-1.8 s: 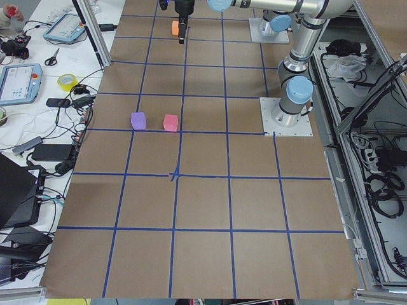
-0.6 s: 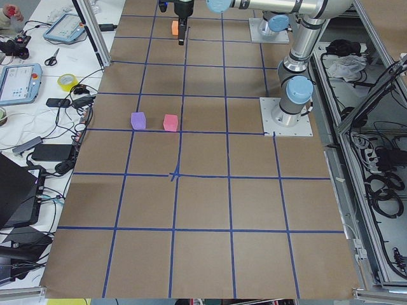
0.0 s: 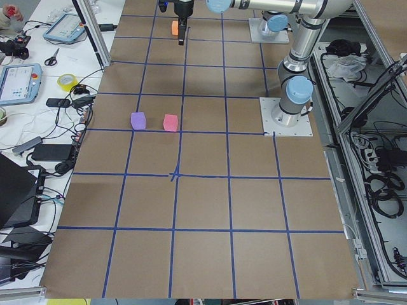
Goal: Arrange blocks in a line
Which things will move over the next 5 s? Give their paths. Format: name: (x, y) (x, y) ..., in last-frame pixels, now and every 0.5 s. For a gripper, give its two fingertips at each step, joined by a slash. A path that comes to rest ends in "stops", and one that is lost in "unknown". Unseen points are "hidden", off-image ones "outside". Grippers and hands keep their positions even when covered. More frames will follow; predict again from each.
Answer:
orange block: (177, 28) (177, 28) (177, 28) (177, 28) (177, 28) (172, 28) (167, 35) (165, 49) (168, 59) (171, 65) (173, 65)
robot's right gripper: (177, 4)/outside (175, 20)/(176, 12) (176, 28)/(178, 20) (177, 31)/(178, 24) (177, 32)/(178, 26) (175, 30)/(176, 25) (166, 36)/(166, 31) (166, 55)/(167, 49) (170, 66)/(170, 60) (172, 67)/(172, 61) (174, 67)/(175, 61)

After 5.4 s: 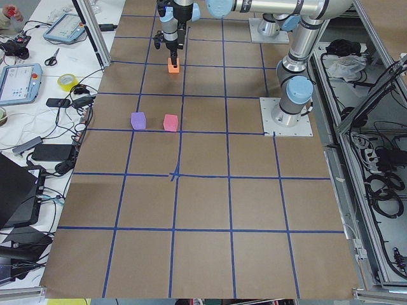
robot's left gripper: (181, 49)/(181, 36) (181, 49)/(181, 36) (178, 49)/(177, 35) (173, 47)/(171, 34) (168, 53)/(168, 42) (168, 59)/(167, 48) (168, 65)/(167, 54) (172, 69)/(171, 59) (172, 69)/(171, 62) (170, 62)/(169, 56) (164, 67)/(165, 61)
robot's right gripper: (175, 68)/(176, 58) (174, 52)/(174, 41) (180, 11)/(181, 2) outside stops

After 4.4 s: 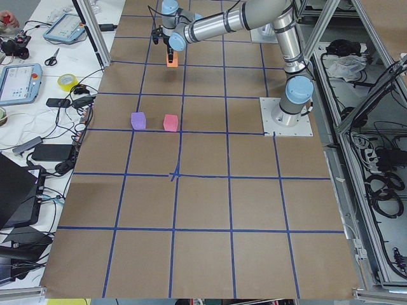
orange block: (172, 59) (169, 67) (165, 76) (161, 84) (161, 92) (159, 100) (157, 108) (151, 113) (151, 115) stops
robot's left gripper: (170, 64)/(170, 57) (165, 66)/(166, 59) (161, 76)/(163, 70) (157, 87)/(161, 80) (156, 93)/(162, 87) (155, 100)/(163, 95) (151, 108)/(160, 105) (145, 113)/(155, 111) (147, 114)/(156, 114) stops

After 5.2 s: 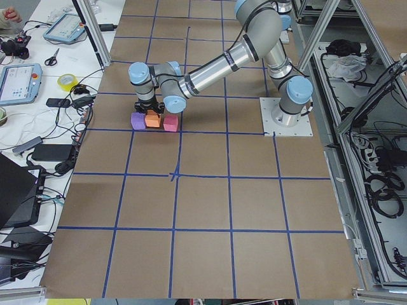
robot's left gripper: (149, 117)/(158, 117) (150, 119)/(159, 119) (151, 120)/(160, 119) (150, 119)/(161, 118) (148, 119)/(164, 117) (146, 110)/(163, 109) (150, 91)/(167, 88) (155, 71)/(170, 66) (163, 63)/(175, 55) (176, 53)/(184, 43) (183, 47)/(189, 35)

